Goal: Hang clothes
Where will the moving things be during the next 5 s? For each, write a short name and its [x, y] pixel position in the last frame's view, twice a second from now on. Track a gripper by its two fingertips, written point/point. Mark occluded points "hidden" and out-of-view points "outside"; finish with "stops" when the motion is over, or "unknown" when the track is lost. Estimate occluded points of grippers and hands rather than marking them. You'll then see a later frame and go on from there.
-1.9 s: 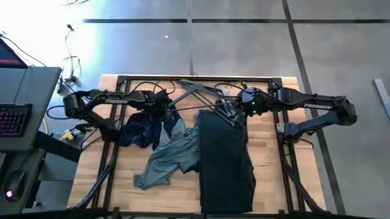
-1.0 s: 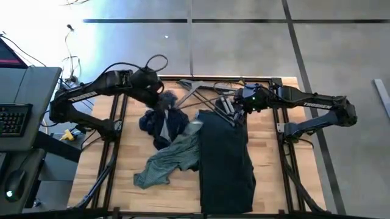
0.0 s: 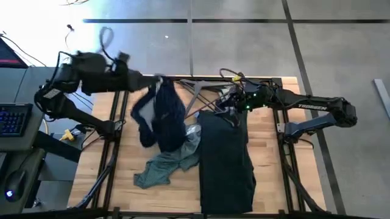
navy patterned shirt: [161, 114] [168, 82] [179, 82] [176, 84] [185, 109] [194, 135] [196, 141] stops
left gripper: [160, 80]/[160, 78] [152, 43]/[151, 41] [176, 37]/[174, 36] [169, 41]/[168, 40] [174, 78]/[173, 76] [178, 115]/[179, 113] [184, 125]/[187, 122] [191, 128]/[195, 125] [194, 124]/[201, 121] [192, 111]/[201, 107] [190, 109]/[198, 106]
right gripper: [214, 105]/[219, 114] [218, 85]/[223, 99] [202, 93]/[206, 106] [194, 104]/[196, 111] [213, 114]/[215, 119] [231, 125]/[234, 127] [241, 127]/[244, 128] [248, 128]/[251, 128] [250, 123]/[255, 126] [245, 113]/[252, 119] [242, 108]/[250, 116]

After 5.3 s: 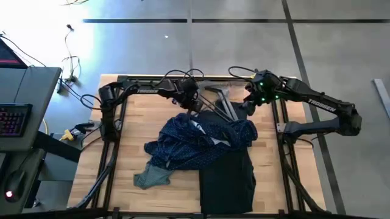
gray clothes hanger: [207, 93] [222, 99] [225, 117] [222, 105] [222, 102] [223, 106] [227, 106] [243, 108] [249, 117] [253, 127] [246, 122]
left gripper: [190, 113]/[196, 111] [188, 112]/[190, 111] [190, 119]/[192, 117] [188, 111]/[190, 109] [188, 107]/[190, 105] [189, 108]/[191, 106] [187, 111]/[190, 108] [180, 120]/[188, 115] [191, 116]/[197, 112] [187, 123]/[194, 120] [191, 125]/[194, 123]
right gripper: [240, 107]/[249, 116] [239, 82]/[238, 93] [239, 76]/[241, 85] [233, 81]/[236, 89] [234, 85]/[235, 93] [230, 89]/[231, 96] [227, 94]/[229, 98] [239, 96]/[239, 99] [243, 106]/[244, 109] [245, 115]/[246, 118] [241, 111]/[242, 114]

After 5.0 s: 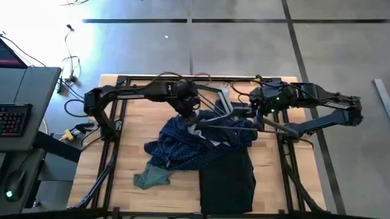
navy patterned shirt: [196, 142] [195, 133] [192, 123] [191, 121] [187, 125] [186, 131] [186, 136] [186, 137] [186, 137] [186, 136] [186, 133]
gray clothes hanger: [246, 122] [221, 113] [206, 102] [208, 98] [205, 101] [202, 103] [206, 116] [219, 129] [222, 131] [220, 129] [209, 118]
left gripper: [191, 125]/[194, 123] [190, 105]/[191, 103] [177, 98]/[178, 95] [169, 102]/[170, 99] [165, 106]/[167, 103] [159, 112]/[161, 110] [147, 123]/[152, 120] [149, 118]/[156, 115] [151, 119]/[156, 117] [153, 118]/[156, 117] [161, 106]/[164, 104]
right gripper: [241, 111]/[242, 114] [219, 100]/[219, 103] [211, 88]/[210, 91] [215, 83]/[213, 86] [208, 88]/[208, 91] [205, 90]/[204, 93] [199, 103]/[199, 106] [204, 117]/[204, 120] [206, 119]/[206, 122] [206, 116]/[206, 119] [198, 105]/[197, 108]

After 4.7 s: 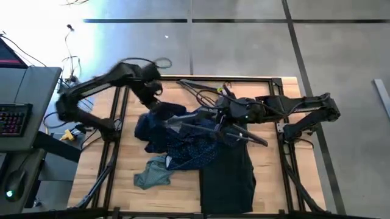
gray clothes hanger: [216, 126] [205, 113] [195, 112] [195, 111] [196, 110] [202, 113] [211, 119] [220, 125] [223, 128] [223, 129] [214, 130]
left gripper: [157, 112]/[159, 110] [165, 102]/[167, 100] [180, 109]/[182, 107] [169, 107]/[171, 105] [159, 109]/[161, 107] [161, 115]/[165, 113] [172, 122]/[176, 120] [182, 130]/[187, 127] [184, 130]/[188, 127] [179, 125]/[182, 122] [181, 124]/[183, 122]
right gripper: [205, 112]/[205, 115] [193, 100]/[193, 103] [185, 97]/[183, 100] [186, 96]/[184, 100] [187, 96]/[186, 100] [192, 101]/[191, 104] [200, 108]/[199, 111] [208, 115]/[208, 118] [210, 119]/[210, 122] [209, 120]/[209, 123] [197, 123]/[197, 126]

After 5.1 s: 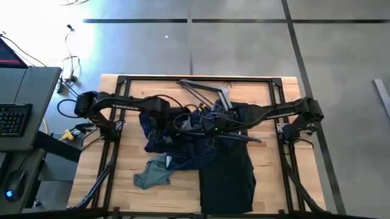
gray clothes hanger: [211, 130] [204, 133] [204, 127] [202, 121] [198, 119] [200, 120] [201, 118] [202, 119] [203, 121] [211, 127] [220, 130]
left gripper: [181, 125]/[183, 122] [180, 125]/[182, 122] [180, 121]/[182, 119] [180, 118]/[182, 115] [181, 117]/[183, 115] [180, 118]/[183, 115] [180, 115]/[182, 113] [179, 117]/[182, 114] [178, 119]/[181, 117] [169, 124]/[175, 121] [162, 130]/[169, 126]
right gripper: [194, 123]/[194, 127] [190, 123]/[189, 127] [194, 117]/[193, 120] [196, 111]/[195, 114] [193, 107]/[192, 110] [193, 108]/[193, 111] [195, 106]/[194, 109] [195, 107]/[195, 110] [196, 110]/[195, 113] [202, 118]/[201, 121] [207, 119]/[207, 122]

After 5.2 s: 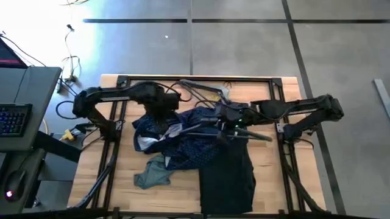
gray clothes hanger: [223, 131] [238, 120] [233, 122] [229, 119] [225, 116] [221, 113] [216, 110] [212, 113] [210, 119] [206, 119] [202, 115]
left gripper: [160, 132]/[167, 128] [151, 131]/[158, 125] [154, 123]/[157, 119] [160, 121]/[163, 118] [167, 120]/[169, 117] [172, 119]/[174, 116] [172, 120]/[175, 118] [176, 118]/[178, 116] [182, 115]/[184, 113] [185, 113]/[187, 111] [186, 112]/[189, 110]
right gripper: [209, 120]/[209, 123] [227, 113]/[228, 116] [225, 114]/[225, 117] [221, 111]/[222, 114] [218, 107]/[218, 110] [214, 104]/[215, 107] [208, 101]/[209, 104] [204, 103]/[205, 106] [200, 109]/[201, 112] [201, 108]/[202, 112] [205, 104]/[205, 107]

